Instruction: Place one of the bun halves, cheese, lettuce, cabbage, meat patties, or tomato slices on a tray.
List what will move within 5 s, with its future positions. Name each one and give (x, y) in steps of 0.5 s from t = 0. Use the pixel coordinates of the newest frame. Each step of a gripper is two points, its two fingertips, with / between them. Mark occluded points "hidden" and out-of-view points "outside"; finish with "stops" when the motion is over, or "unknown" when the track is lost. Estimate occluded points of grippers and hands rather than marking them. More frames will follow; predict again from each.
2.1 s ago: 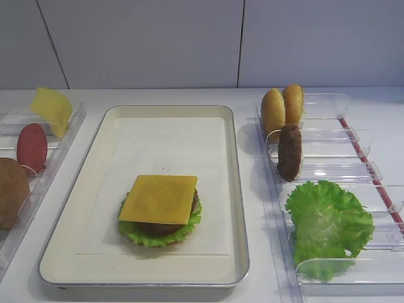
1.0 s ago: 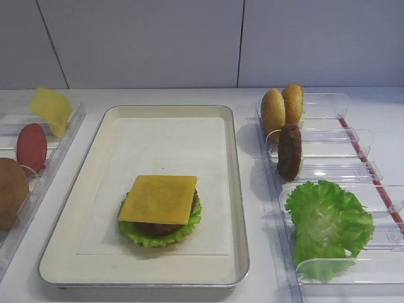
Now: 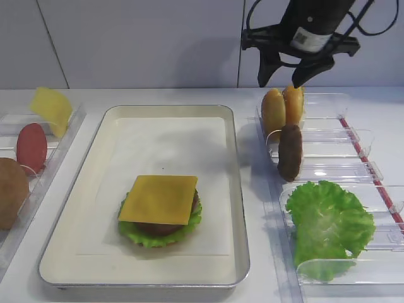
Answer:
sesame bun top: (273, 115) (273, 115) (273, 115) (272, 108) (241, 106) (204, 106) (173, 124) (153, 172) (151, 182) (154, 184) (155, 187)
robot's right gripper: (266, 83)/(292, 84) (259, 97)/(283, 98) (255, 106)/(278, 107) (263, 100)/(276, 101) (239, 47)/(252, 50) (216, 73)/(228, 79) (175, 103)/(184, 115) (150, 155)/(160, 164) (154, 160)/(163, 169) (157, 165)/(166, 174) (159, 171)/(169, 180)

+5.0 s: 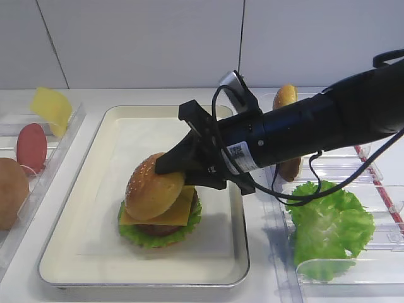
sesame bun top: (155, 187) (157, 193) (159, 194) stops
robot's right gripper: (159, 171)/(169, 180) (162, 178)/(177, 190) (163, 179)/(182, 193) (174, 170)/(196, 186) (191, 144)/(215, 157) (252, 83)/(283, 86) (354, 23)/(392, 14) outside outside stops

